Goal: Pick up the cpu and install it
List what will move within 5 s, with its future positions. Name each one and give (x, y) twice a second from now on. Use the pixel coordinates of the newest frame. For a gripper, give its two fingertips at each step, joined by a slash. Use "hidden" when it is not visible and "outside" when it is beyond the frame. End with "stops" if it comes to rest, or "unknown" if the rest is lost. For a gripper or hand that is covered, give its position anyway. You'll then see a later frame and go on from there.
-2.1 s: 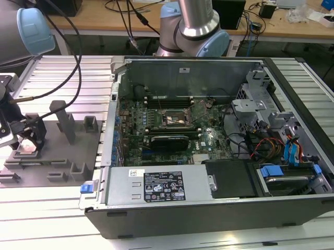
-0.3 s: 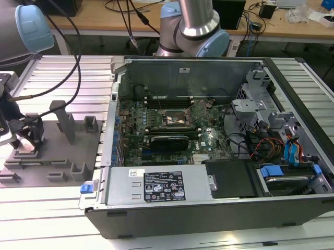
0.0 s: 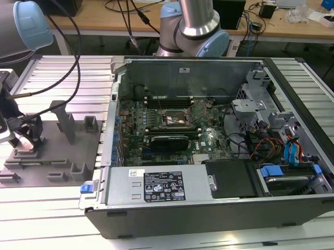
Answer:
silver square CPU chip: (25, 143) (23, 142) (20, 137) (15, 131) (13, 129) (11, 127) (9, 126) (6, 123) (4, 120) hidden hidden
gripper: (37, 145)/(19, 146) (37, 145)/(19, 146) (31, 137)/(12, 137) (29, 134)/(9, 134) (28, 132)/(8, 133) (26, 130)/(6, 130) (23, 126)/(3, 127) (21, 124)/(1, 124) (19, 121)/outside (17, 117)/outside (13, 113)/outside

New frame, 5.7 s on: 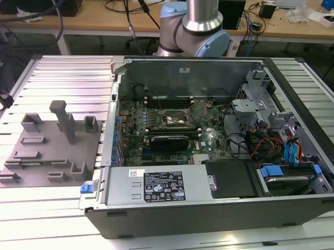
gripper: (9, 106)/outside (4, 100)/outside (1, 95)/outside outside outside outside outside outside outside outside outside

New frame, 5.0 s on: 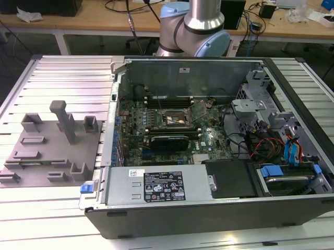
gripper: outside outside outside outside (2, 70)/outside (6, 70)/outside (8, 70)/outside (10, 70)/outside (13, 70)/outside (17, 70)/outside (20, 70)/outside

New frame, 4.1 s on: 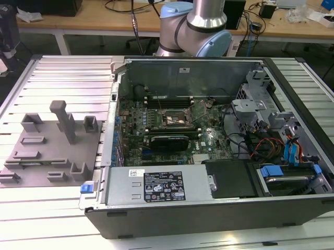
silver square CPU chip: (1, 67) (2, 67) (3, 68) (10, 68) (19, 68) (31, 68) (42, 68) (52, 68) (61, 68) (74, 68) (86, 68)
gripper: (14, 70)/outside (17, 70)/outside (21, 70)/outside (29, 70)/(3, 70) (37, 70)/(11, 70) (50, 71)/(25, 71) (60, 71)/(34, 71) (69, 71)/(44, 71) (80, 71)/(55, 71) (91, 72)/(67, 71) (102, 72)/(78, 72)

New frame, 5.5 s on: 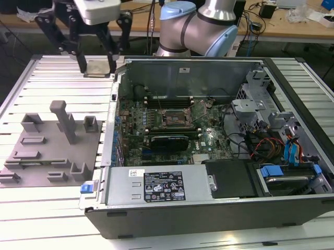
silver square CPU chip: (98, 69) (111, 69) (124, 69) (137, 70) (150, 70) (163, 71) (176, 71) (187, 73) (186, 77) (185, 82) (184, 85)
gripper: (114, 72)/(89, 72) (125, 73)/(101, 72) (143, 73)/(119, 73) (158, 73)/(133, 73) (175, 74)/(151, 73) (186, 74)/(162, 74) (197, 74)/(174, 74) (197, 77)/(174, 77) (196, 82)/(173, 81) (195, 86)/(173, 85) (193, 89)/(172, 89)

